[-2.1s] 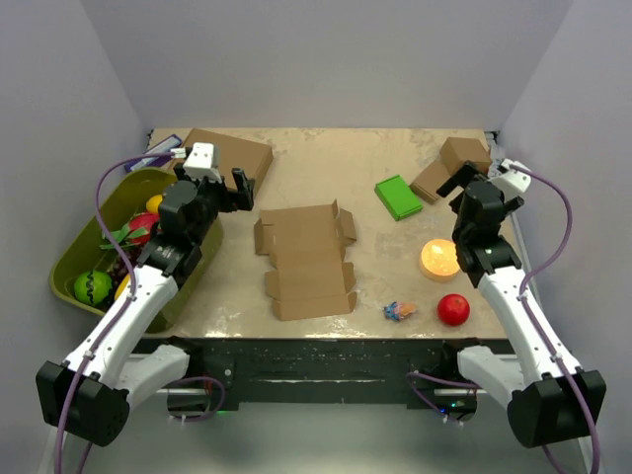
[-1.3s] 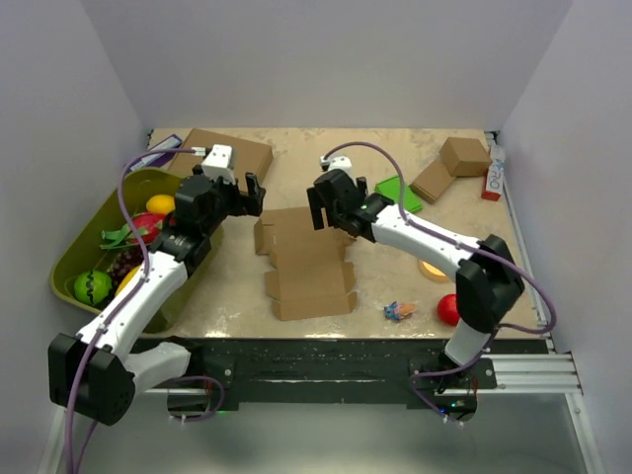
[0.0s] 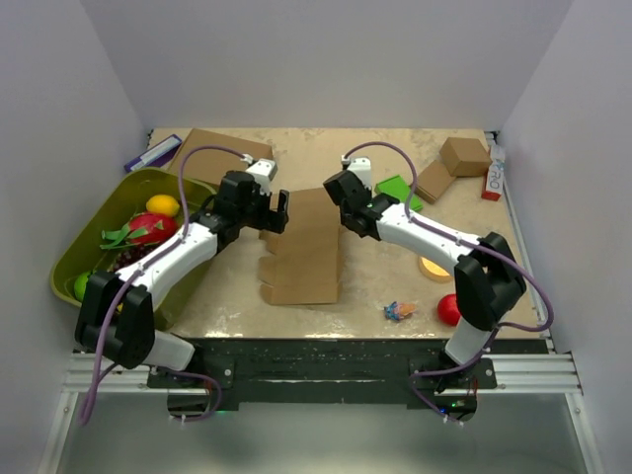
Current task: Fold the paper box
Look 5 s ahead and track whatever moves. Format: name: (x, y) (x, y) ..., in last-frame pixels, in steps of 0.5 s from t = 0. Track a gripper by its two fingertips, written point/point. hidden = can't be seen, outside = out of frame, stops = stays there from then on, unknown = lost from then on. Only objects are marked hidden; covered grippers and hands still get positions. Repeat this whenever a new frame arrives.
foldable brown cardboard box: (304, 248) (305, 250) (307, 253) (308, 256) (318, 252) (328, 247) (329, 249) (330, 251) (329, 253) stops
robot's left gripper: (256, 210)/(287, 218) (256, 218)/(284, 226) (262, 226)/(277, 230) (266, 216)/(266, 216) (267, 206)/(267, 206) (274, 216)/(274, 216) (279, 218)/(279, 218) (280, 220)/(280, 220) stops
robot's right gripper: (357, 212)/(357, 212) (360, 218)/(360, 218) (362, 218)/(363, 218) (362, 218)/(375, 218) (323, 191)/(347, 199) (323, 198)/(328, 222) (342, 195)/(340, 222) (359, 196)/(356, 225) (360, 204)/(360, 223) (363, 214)/(363, 223) (357, 224)/(357, 231)

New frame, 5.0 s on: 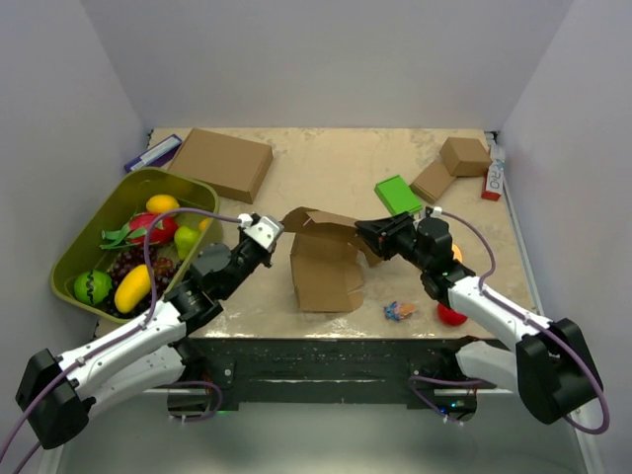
foldable brown cardboard box: (328, 257) (331, 251) (334, 245) (343, 246) (353, 247) (354, 246) stops
robot's left gripper: (283, 223)/(283, 223) (287, 225)/(287, 225) (290, 228)/(290, 228) (276, 223)/(300, 243) (297, 223)/(315, 248) (301, 228)/(317, 253) (304, 235)/(317, 258) (302, 233)/(315, 255) (308, 229)/(323, 250) (307, 229)/(324, 251) (322, 262)/(326, 266)
robot's right gripper: (357, 223)/(358, 230) (355, 220)/(356, 227) (353, 211)/(354, 215) (354, 212)/(354, 212) (352, 217)/(352, 218) (350, 222)/(350, 222) stops

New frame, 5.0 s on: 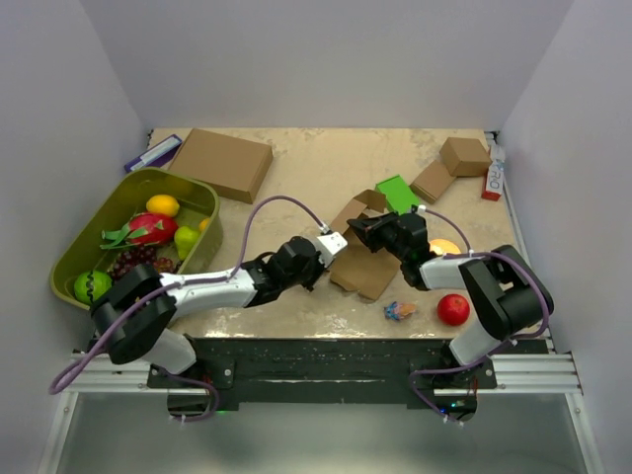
robot's left gripper: (322, 266)/(324, 269) (324, 264)/(326, 267) (320, 258)/(332, 270) (286, 232)/(312, 246) (266, 249)/(294, 255) (295, 257)/(318, 267) (308, 256)/(330, 268) (305, 249)/(326, 257) (317, 246)/(338, 259) (320, 244)/(341, 258) (328, 242)/(341, 250)
robot's right gripper: (348, 222)/(349, 222) (349, 222)/(349, 223) (349, 222)/(349, 223) (349, 223)/(350, 223) (350, 223)/(350, 224) (350, 223)/(350, 224) (351, 224)/(351, 224) (354, 222)/(354, 223) (355, 223)/(355, 223) (357, 222)/(357, 223) (363, 221)/(363, 221)

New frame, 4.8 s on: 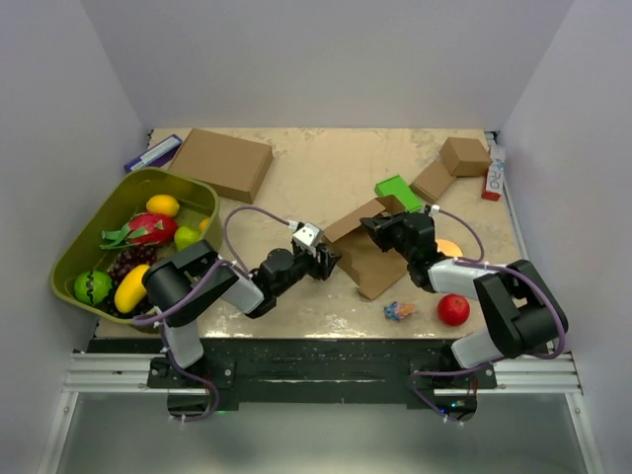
foldable brown cardboard box: (368, 246) (371, 247) (370, 248) (370, 250) (369, 253) (394, 235) (395, 234) (395, 234) (367, 247) (336, 252) (326, 262)
orange round disc: (443, 260) (445, 260) (445, 260) (445, 260) (445, 260) (449, 264) (448, 266) (448, 266) (446, 276) (445, 281) (444, 281)
robot's left gripper: (325, 243)/(340, 253) (324, 235)/(336, 241) (314, 225)/(335, 238) (322, 230)/(340, 248) (325, 231)/(337, 244) (329, 224)/(340, 236) (330, 185)/(353, 199) (338, 188)/(355, 198) (328, 212)/(328, 212) (284, 218)/(284, 218) (275, 230)/(275, 230)
robot's right gripper: (361, 221)/(361, 222) (365, 222)/(365, 222) (365, 224)/(365, 224) (362, 227)/(363, 227) (362, 230)/(362, 230) (357, 242)/(357, 242) (379, 192)/(398, 207) (382, 199)/(407, 216) (369, 197)/(390, 215) (353, 195)/(374, 209) (331, 210)/(341, 235)

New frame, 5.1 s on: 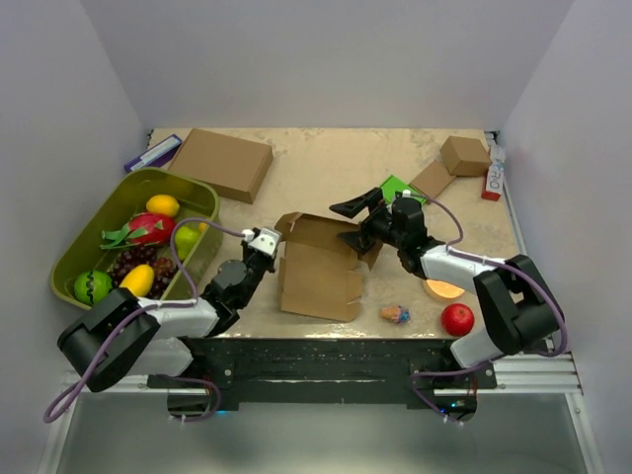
foldable brown cardboard box: (325, 265) (337, 259) (350, 256) (351, 257) stops
robot's left gripper: (276, 231)/(276, 231) (280, 234)/(280, 234) (282, 237)/(302, 250) (307, 248)/(325, 264) (325, 267)/(332, 272) (318, 284)/(322, 287) (323, 286)/(329, 290) (312, 252)/(334, 267) (263, 246)/(290, 251) (266, 255)/(292, 259) (290, 253)/(309, 261)
robot's right gripper: (331, 207)/(338, 234) (333, 211)/(336, 229) (337, 222)/(337, 222) stops

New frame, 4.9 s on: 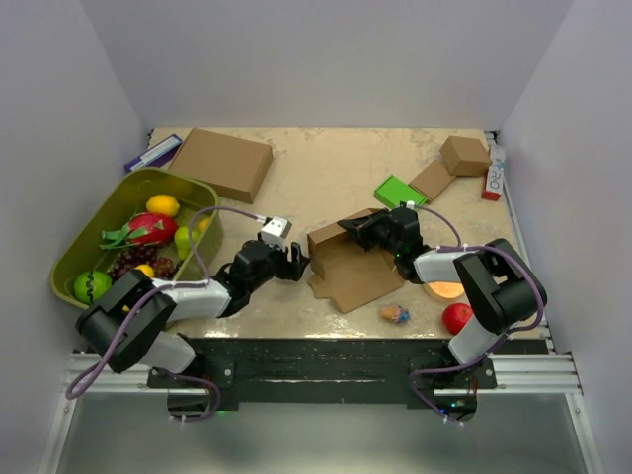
foldable brown cardboard box: (355, 260) (355, 260) (358, 263) (357, 262) (354, 262) (340, 263) (324, 270) (318, 271) (316, 270) (315, 264) (312, 274)
robot's left gripper: (288, 250)/(308, 258) (303, 254)/(322, 264) (308, 251)/(327, 260) (314, 252)/(329, 258) (314, 248)/(320, 250) (303, 241)/(307, 242) (294, 243)/(297, 243) (291, 244)/(293, 244) (290, 243)/(292, 244) (285, 238)/(287, 239) (274, 247)/(276, 248)
robot's right gripper: (339, 223)/(339, 224) (339, 223)/(339, 224) (345, 226)/(345, 227) (344, 226)/(344, 226) (346, 226)/(346, 226) (345, 220)/(357, 238) (367, 211)/(394, 217) (362, 253)/(391, 253) (371, 261)/(376, 261) (373, 260)/(377, 261) (345, 235)/(374, 239)

